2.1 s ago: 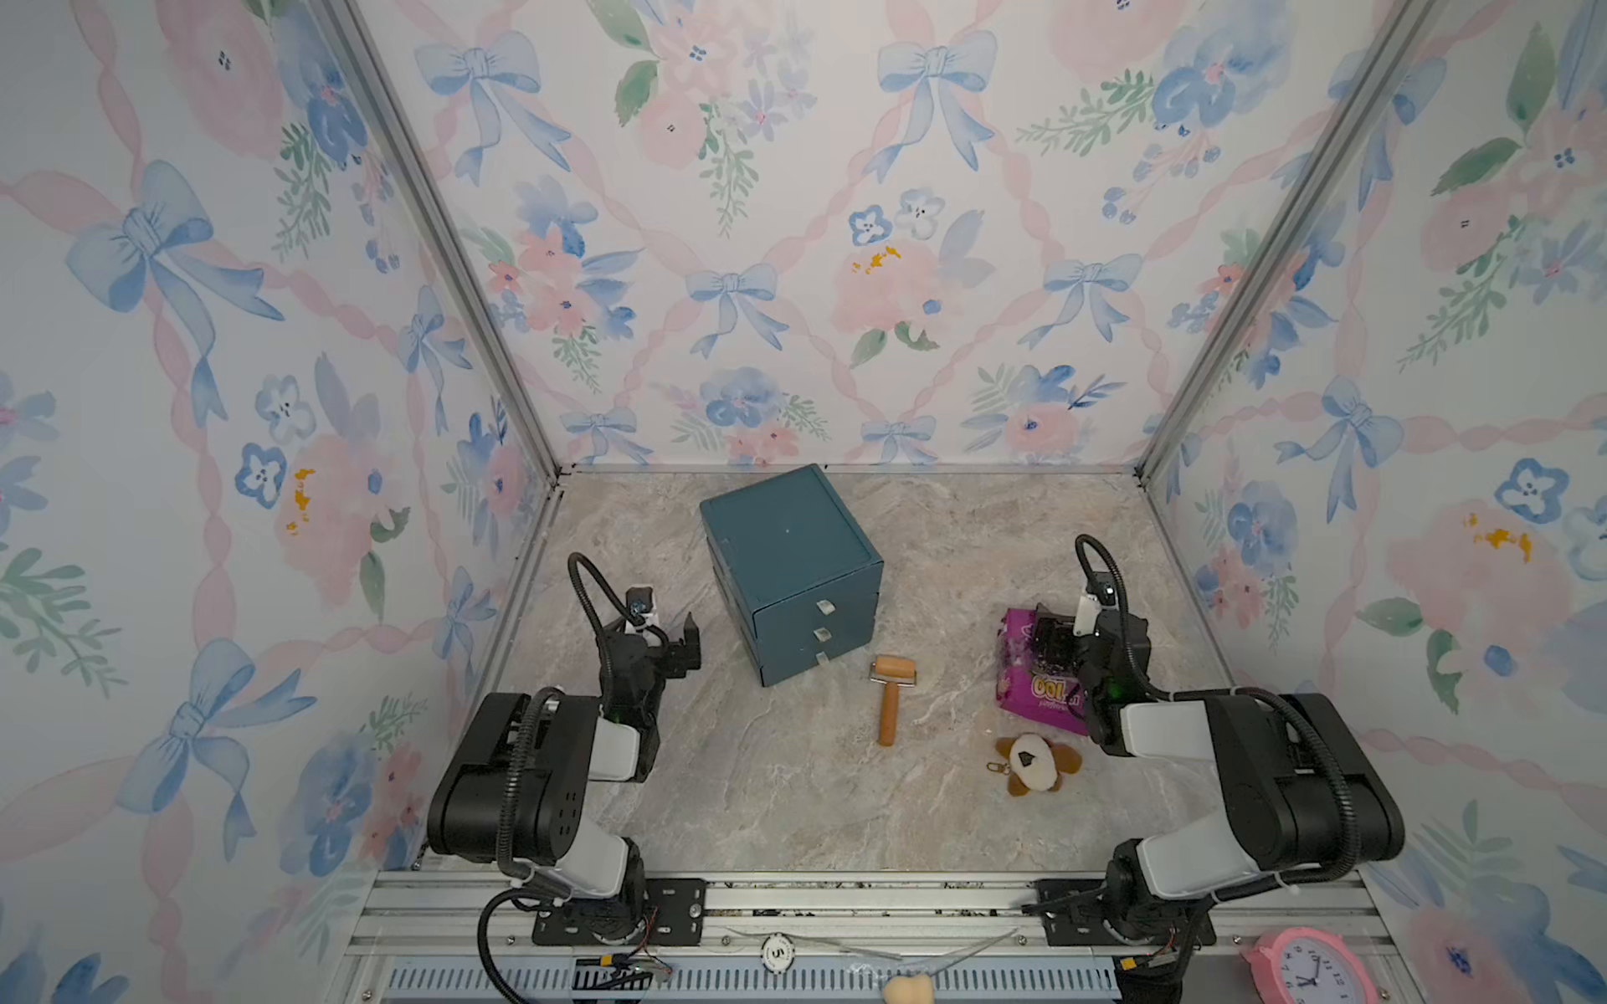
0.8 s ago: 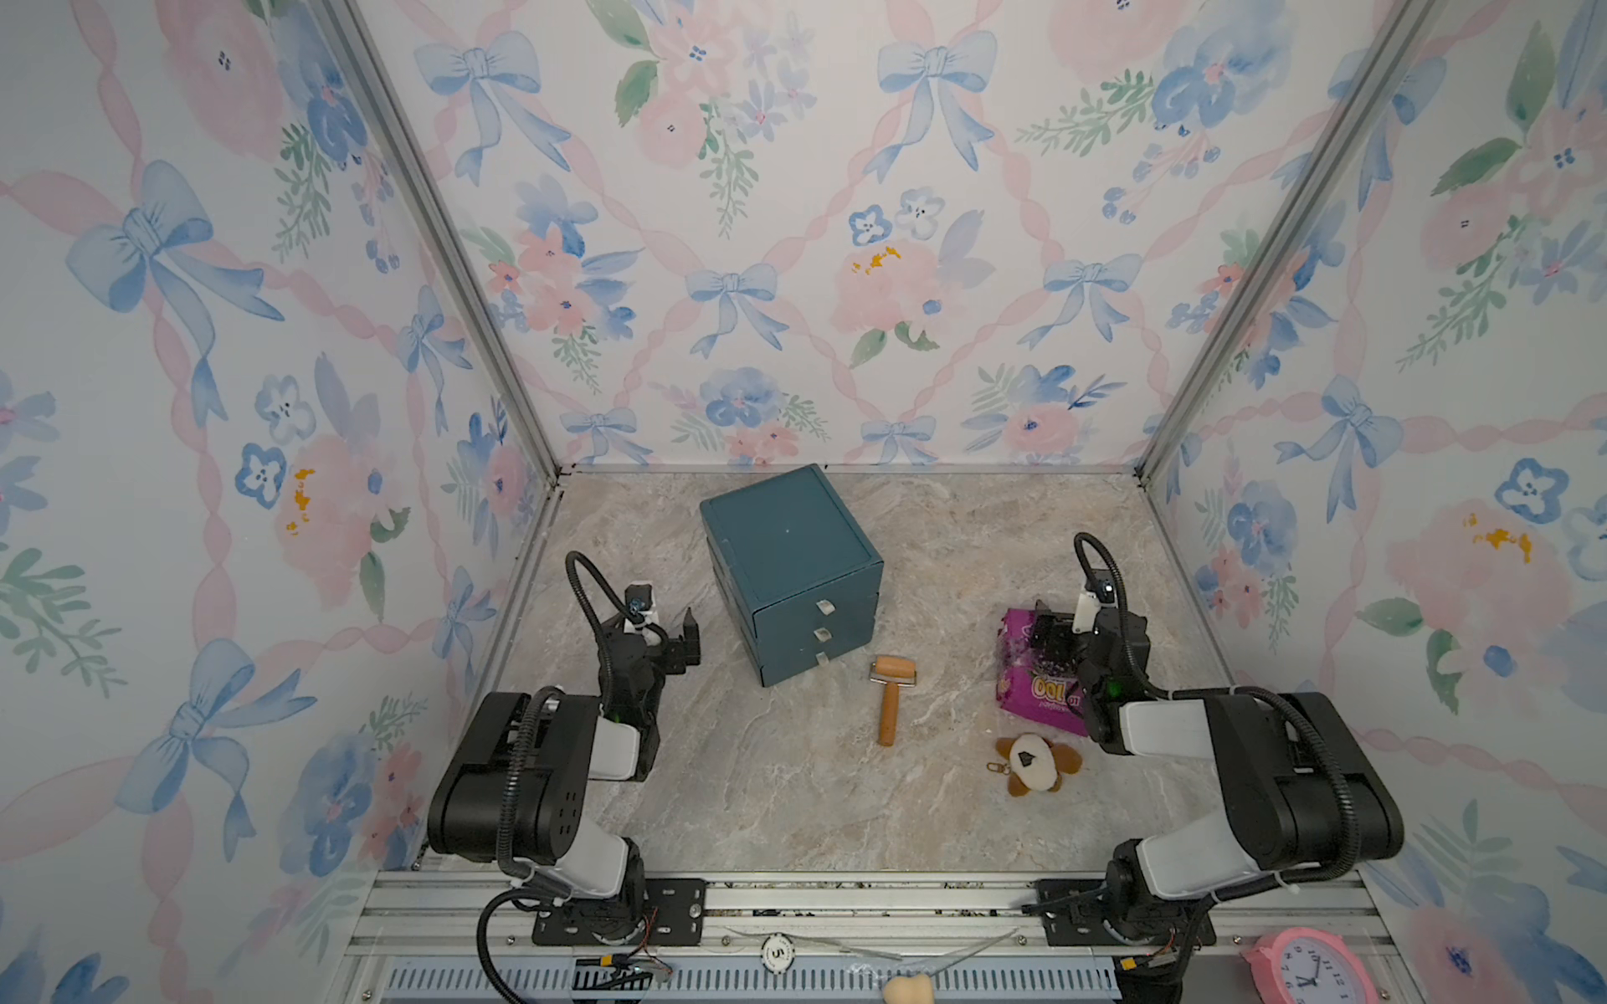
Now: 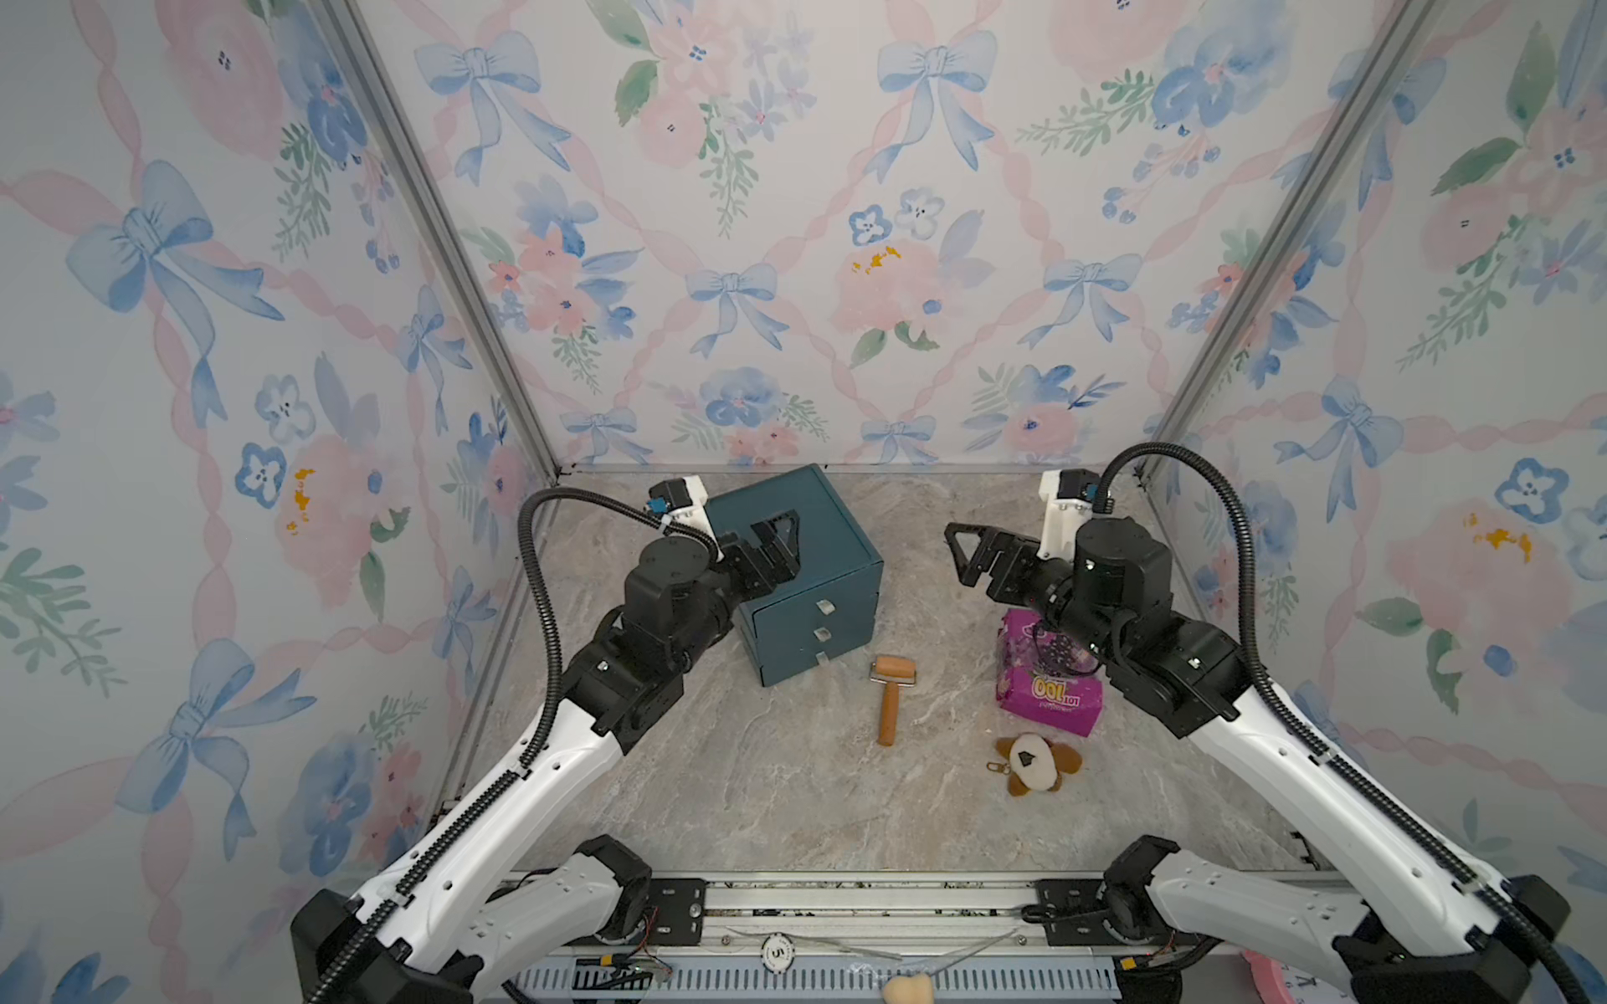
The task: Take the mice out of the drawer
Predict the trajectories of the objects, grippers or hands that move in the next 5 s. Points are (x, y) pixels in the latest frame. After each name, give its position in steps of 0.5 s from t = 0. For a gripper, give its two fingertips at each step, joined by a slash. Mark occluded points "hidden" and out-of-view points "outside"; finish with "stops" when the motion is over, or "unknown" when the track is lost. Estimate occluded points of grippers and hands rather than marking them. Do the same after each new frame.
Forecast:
teal drawer cabinet: (791, 572) (791, 572) (791, 572) (743, 595) (746, 597) (746, 597) (746, 597) (746, 597) (746, 597) (746, 597) (731, 595)
wooden mallet: (891, 695) (891, 695) (891, 695) (891, 695) (891, 695) hidden hidden (952, 658) stops
left gripper: (796, 517)/(766, 522) (723, 479)/(693, 479) (763, 505)/(741, 487) (726, 550)/(703, 535) (698, 505)/(675, 492) (688, 487)/(665, 477) (692, 496)/(670, 484) (696, 505)/(675, 492) (751, 523)/(734, 507) (807, 541)/(792, 522) (783, 527)/(768, 509)
right gripper: (949, 532)/(984, 530) (914, 552)/(944, 537) (834, 560)/(854, 542) (771, 542)/(788, 520) (859, 648)/(871, 622) (846, 730)/(856, 700) (869, 659)/(878, 629) (891, 587)/(899, 557) (861, 583)/(867, 562) (830, 578)/(835, 566) (808, 567)/(811, 560)

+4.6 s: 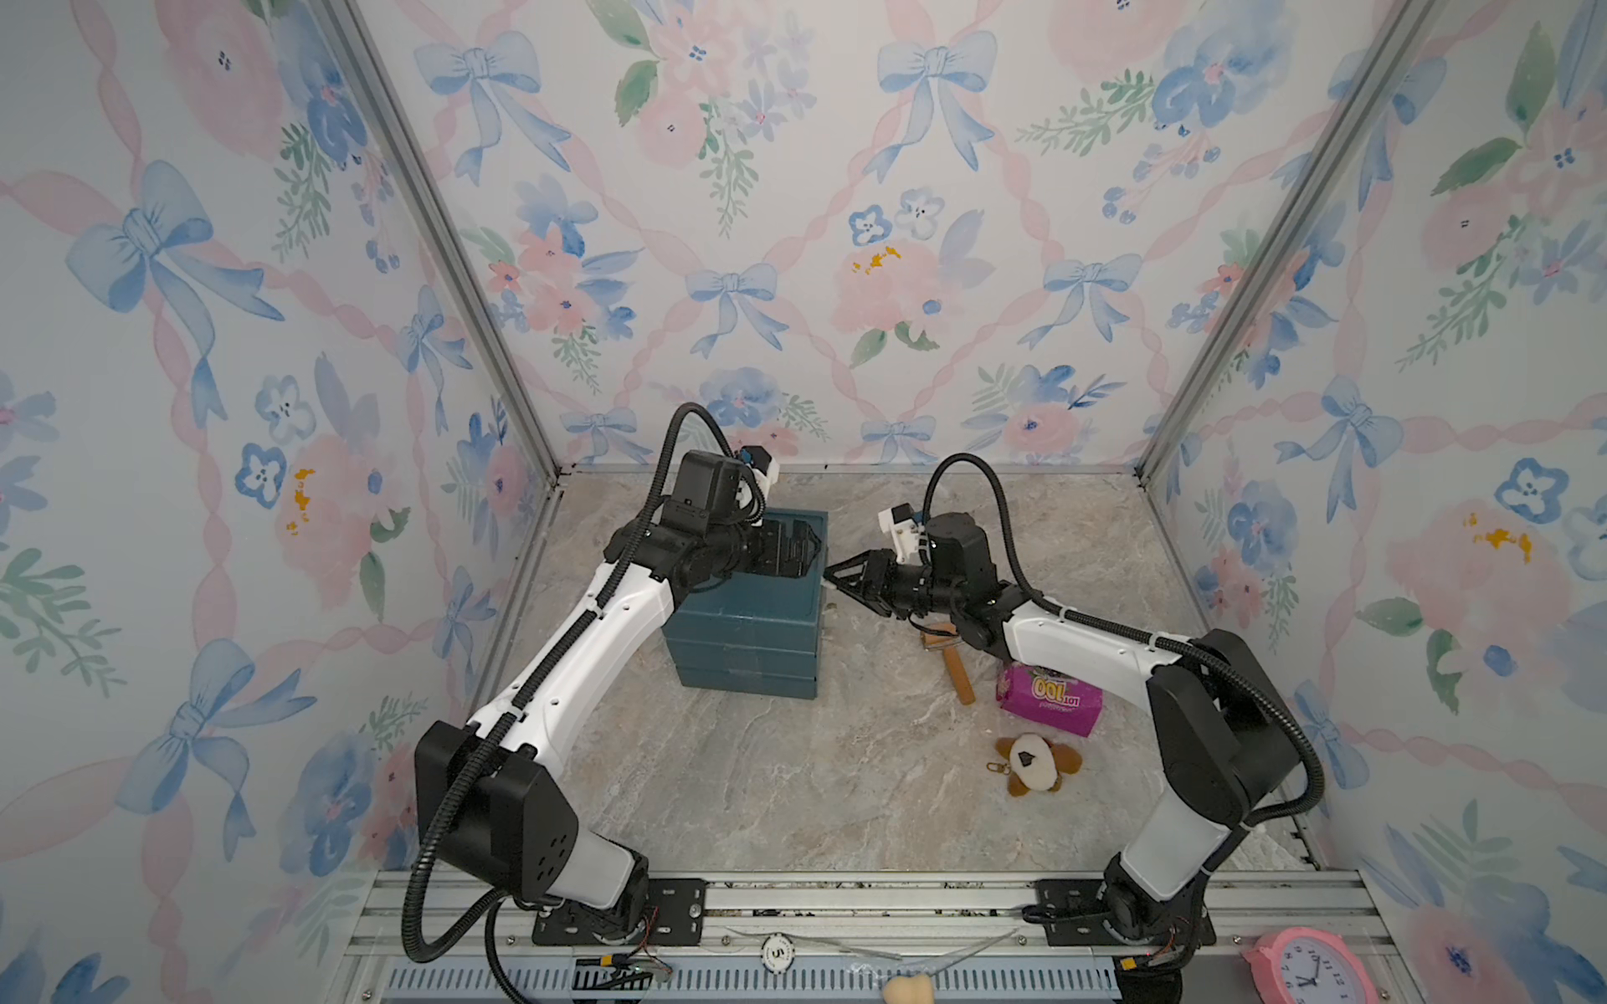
teal drawer: hidden hidden (781, 572) (816, 572) (839, 572) stops
black computer mouse: hidden hidden (803, 597) (840, 597) (864, 597) stops
left gripper: (819, 545)/(803, 525) (774, 523)/(759, 505) (760, 516)/(745, 498) (763, 517)/(748, 499) (763, 523)/(748, 505) (763, 532)/(748, 515) (761, 540)/(746, 523) (753, 537)/(738, 522) (751, 529)/(736, 514) (761, 524)/(747, 508) (768, 522)/(756, 505)
right gripper: (824, 577)/(829, 567) (804, 565)/(807, 558) (819, 561)/(821, 556) (868, 565)/(871, 560) (870, 575)/(880, 573) (835, 587)/(855, 591) (804, 595)/(835, 604) (803, 584)/(834, 594) (813, 561)/(843, 571) (825, 560)/(854, 572) (826, 587)/(856, 595)

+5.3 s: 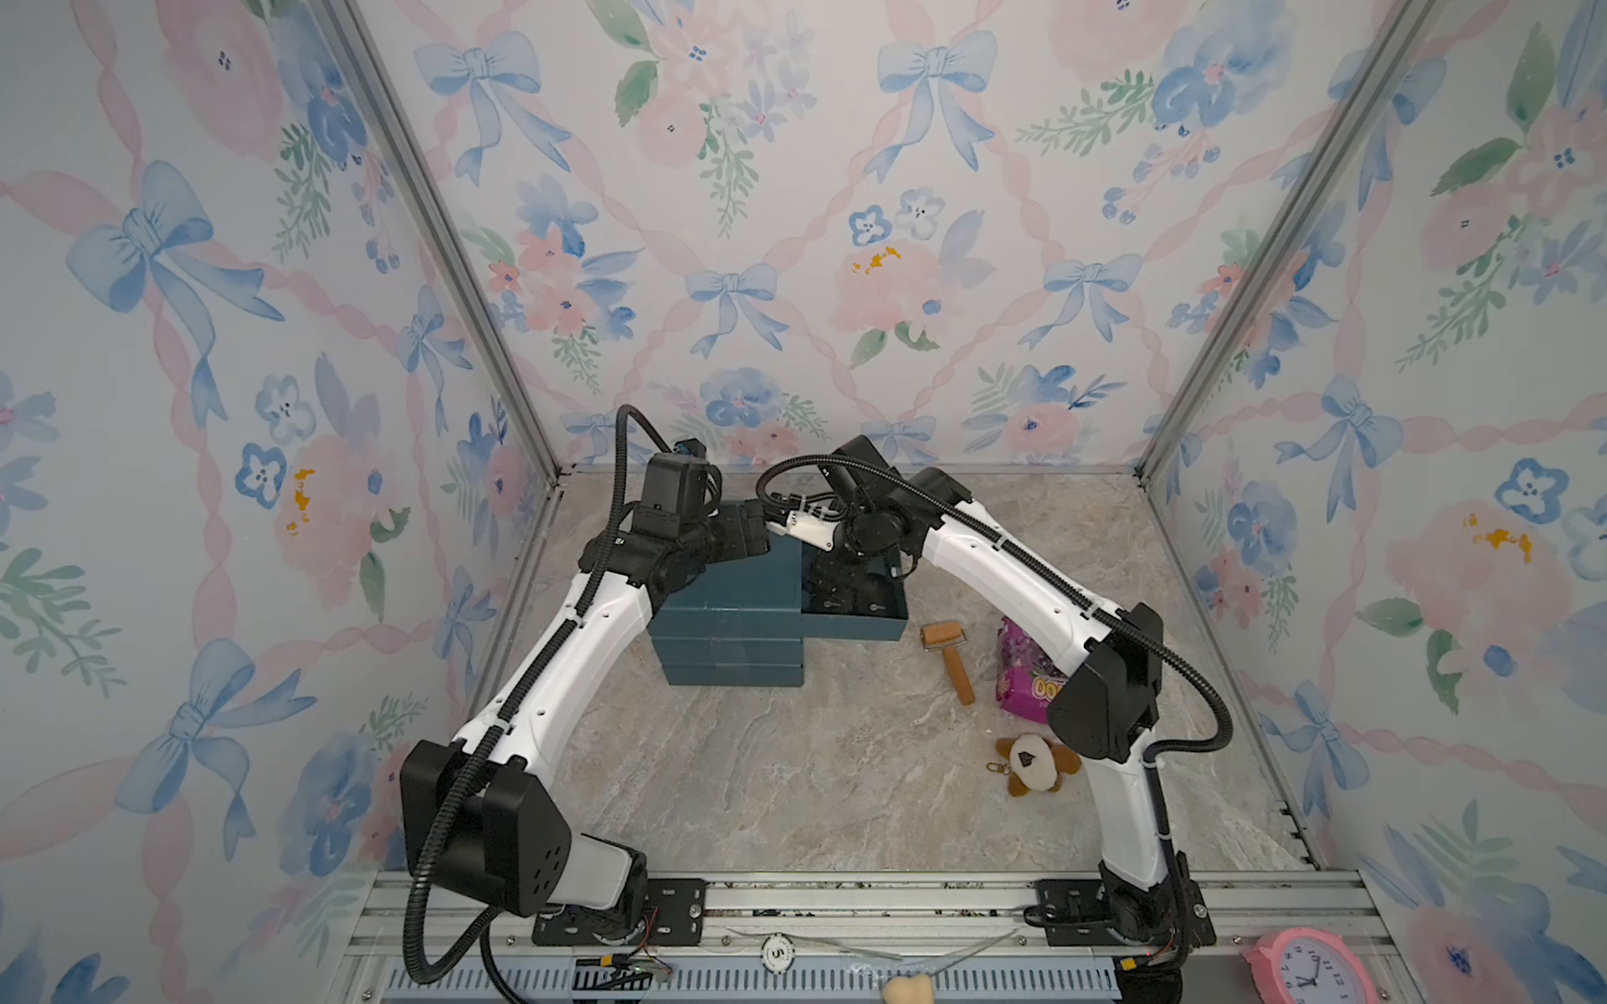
left gripper: (768, 522)/(756, 505) (773, 520)/(758, 499) (774, 520)/(760, 499) (775, 520)/(762, 499) (773, 519)/(761, 499) (769, 518)/(756, 498) (764, 517)/(752, 497) (757, 520)/(744, 501) (749, 524)/(735, 507) (741, 527)/(726, 512) (735, 536)/(716, 520)
right gripper: (819, 582)/(849, 592) (811, 562)/(841, 572) (814, 574)/(845, 581) (817, 585)/(850, 589) (819, 589)/(851, 592) (819, 588)/(851, 591) (819, 588)/(851, 590) (799, 616)/(832, 619) (775, 652)/(808, 654) (751, 688)/(783, 690) (700, 773)/(738, 774)

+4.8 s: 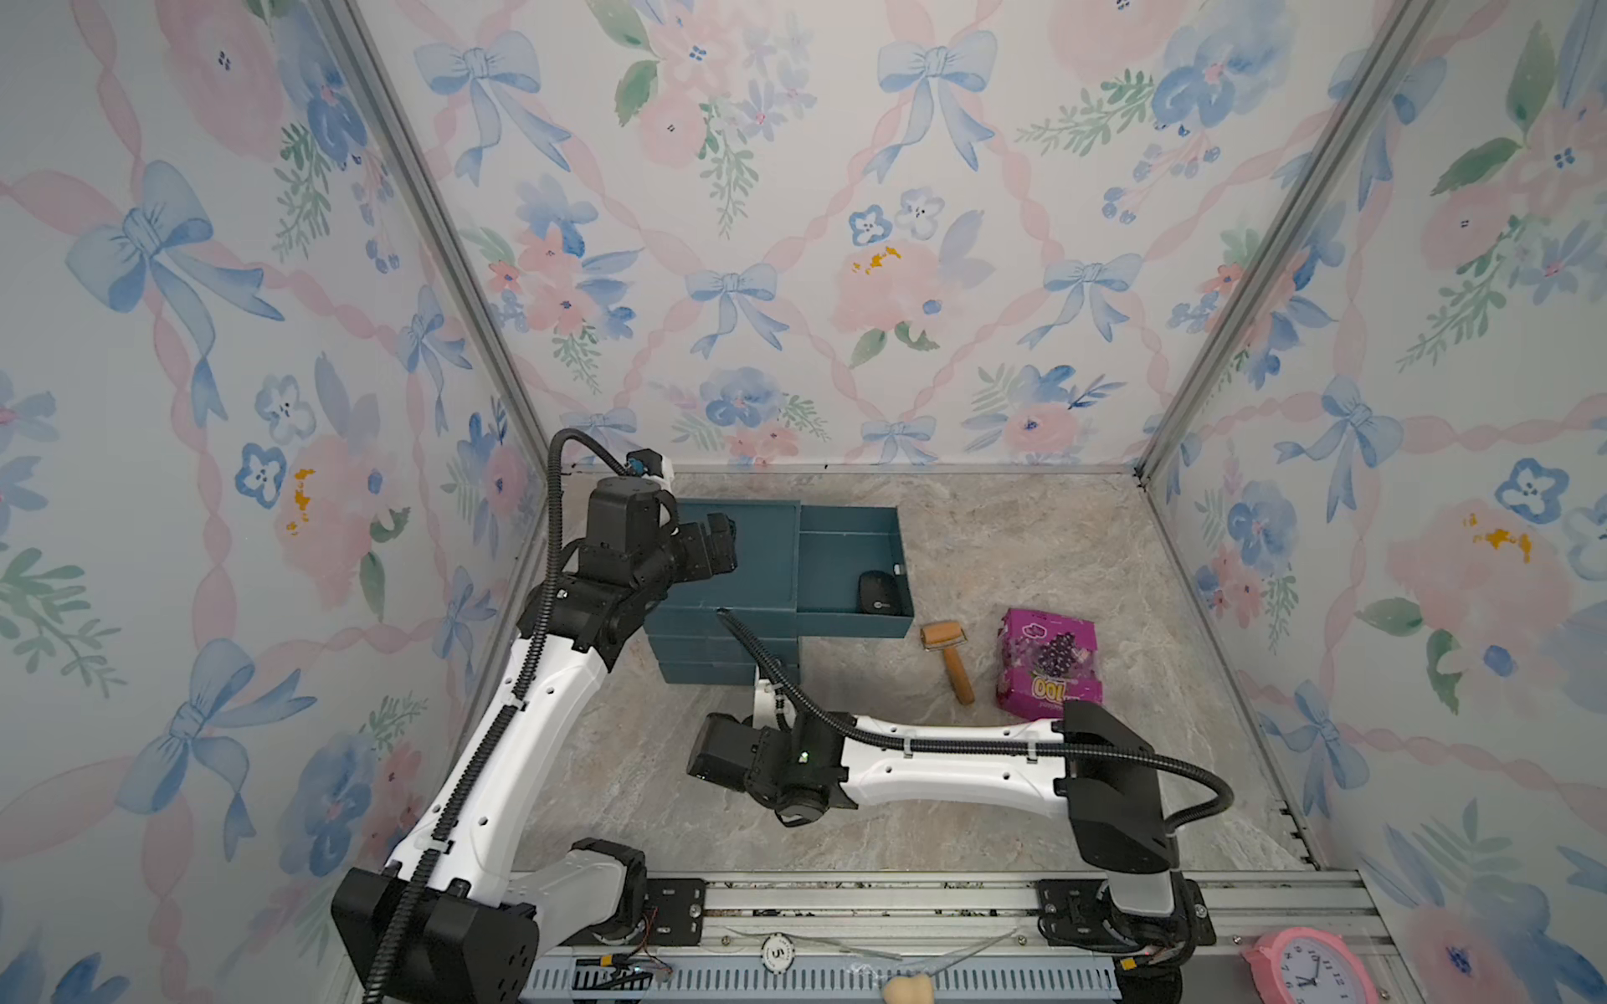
left gripper: (736, 532)/(718, 515) (733, 542)/(713, 527) (731, 545)/(711, 530) (764, 535)/(746, 520) (789, 526)/(772, 510) (783, 522)/(768, 502) (777, 519)/(762, 500) (766, 513)/(751, 496) (765, 512)/(750, 494) (763, 520)/(748, 504) (754, 540)/(732, 533)
right gripper: (700, 761)/(736, 763) (698, 791)/(741, 791) (693, 791)/(746, 791) (763, 669)/(806, 669) (819, 573)/(855, 573) (825, 580)/(863, 581) (832, 588)/(870, 591) (822, 580)/(860, 585) (820, 587)/(858, 590) (820, 592)/(856, 594) (811, 632)/(846, 635)

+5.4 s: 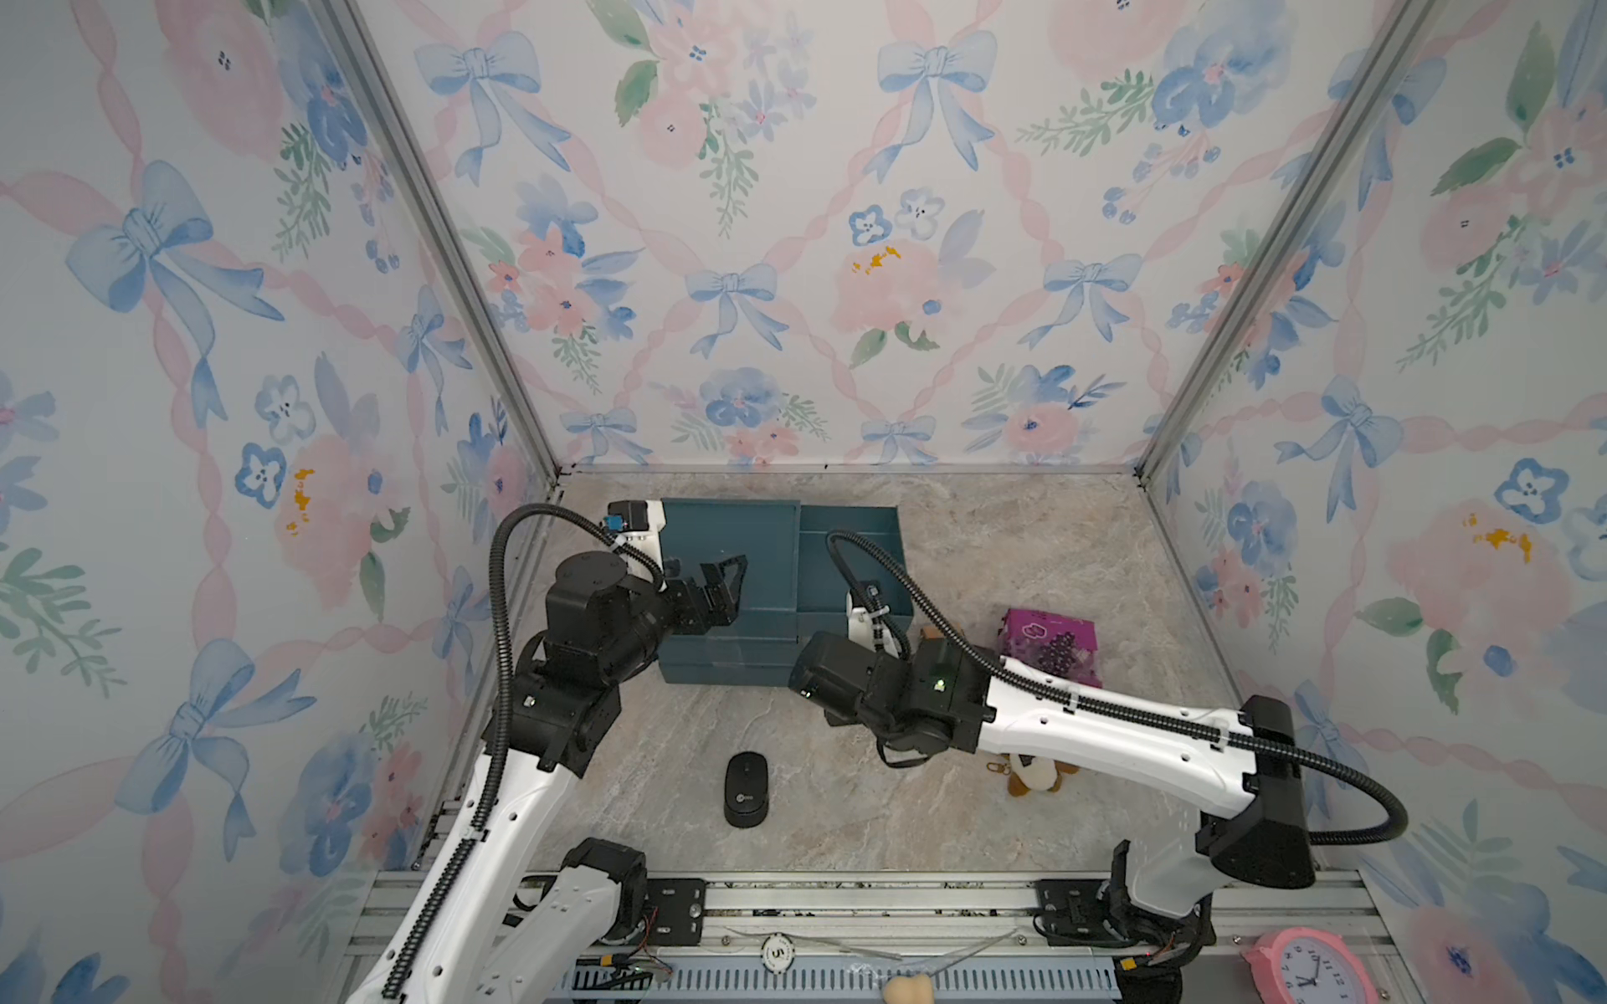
left gripper: (746, 560)/(713, 565) (743, 579)/(708, 585) (741, 599)/(704, 606) (741, 602)/(703, 610) (739, 592)/(702, 600) (734, 573)/(699, 576) (719, 536)/(694, 519) (724, 540)/(699, 517) (729, 542)/(705, 519) (735, 544)/(712, 522) (762, 538)/(745, 522)
right gripper: (801, 688)/(836, 693) (775, 744)/(811, 746) (748, 800)/(786, 800) (735, 811)/(778, 811) (727, 798)/(772, 799) (767, 750)/(806, 745) (945, 612)/(958, 577) (904, 618)/(909, 583) (848, 604)/(855, 571) (792, 590)/(802, 560) (804, 570)/(825, 546)

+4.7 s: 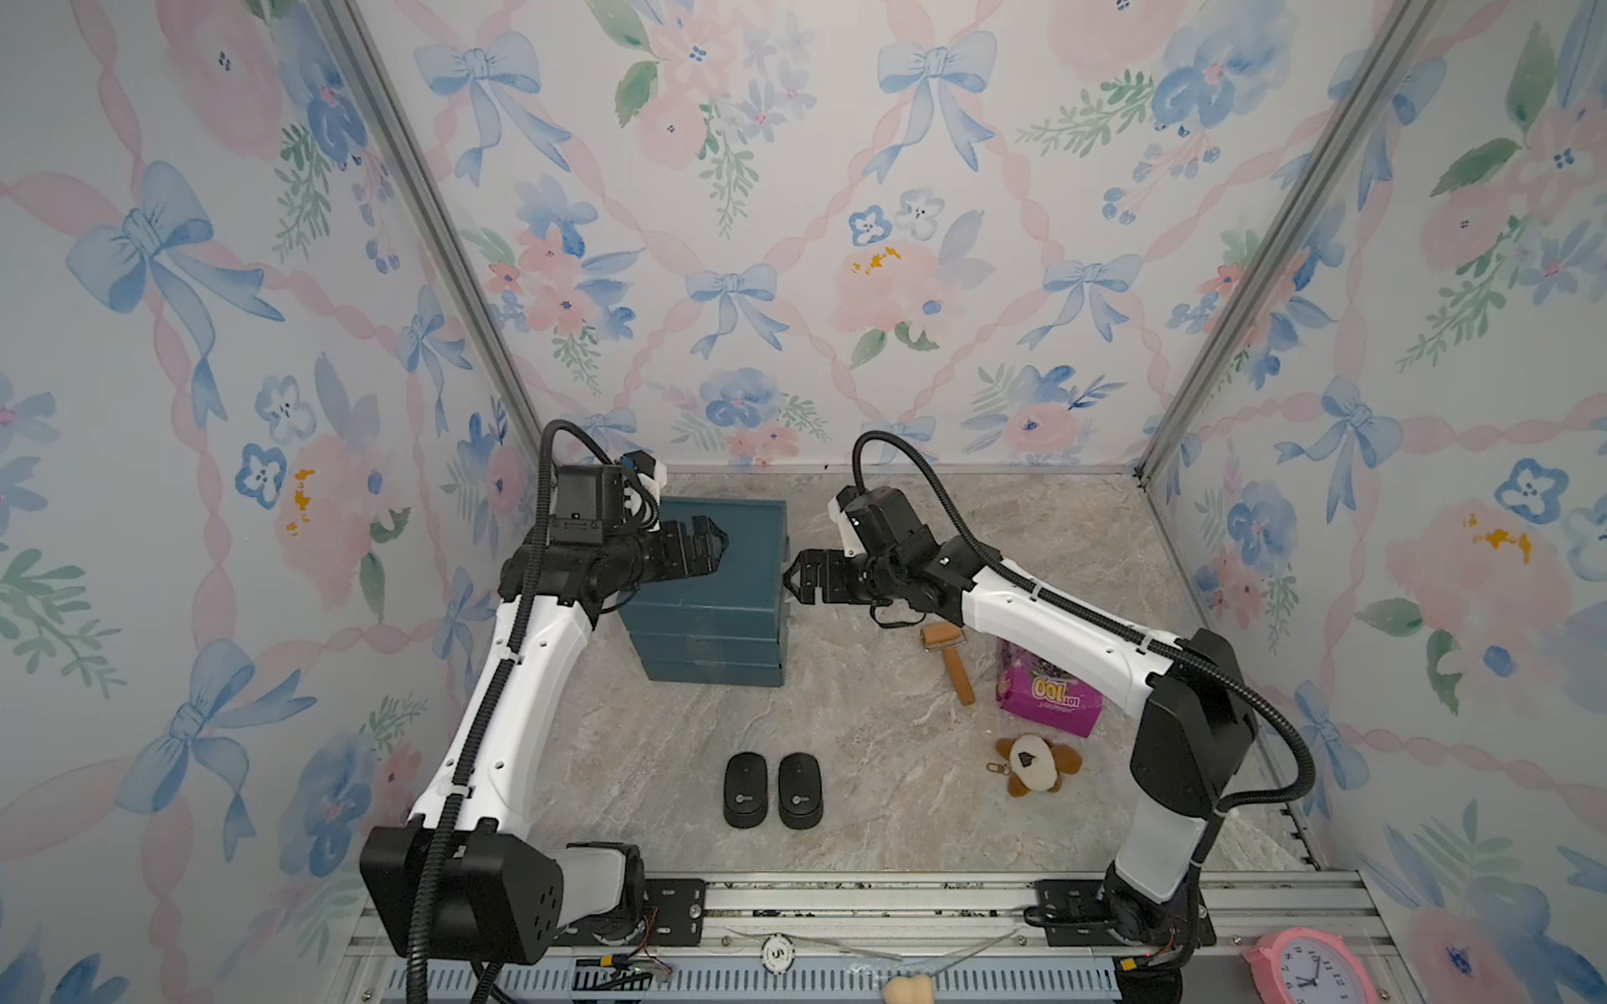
teal drawer: hidden hidden hidden hidden hidden hidden hidden hidden (780, 601) (824, 605) (834, 602)
dark grey computer mouse: hidden hidden hidden hidden hidden hidden hidden hidden (795, 624) (837, 630) (849, 625)
left gripper: (726, 540)/(706, 517) (786, 537)/(771, 525) (788, 547)/(773, 537) (781, 543)/(766, 531) (782, 537)/(767, 524) (785, 534)/(770, 521) (789, 531)/(774, 519) (784, 526)/(769, 513) (756, 513)/(741, 496) (759, 520)/(744, 502) (763, 522)/(748, 507)
right gripper: (786, 585)/(796, 555) (816, 560)/(844, 540) (788, 580)/(808, 562) (783, 581)/(798, 568) (781, 595)/(786, 590) (783, 596)/(787, 591) (785, 597)/(788, 592) (793, 598)/(795, 593) (831, 602)/(833, 597) (877, 608)/(880, 602) (886, 575)/(904, 557)

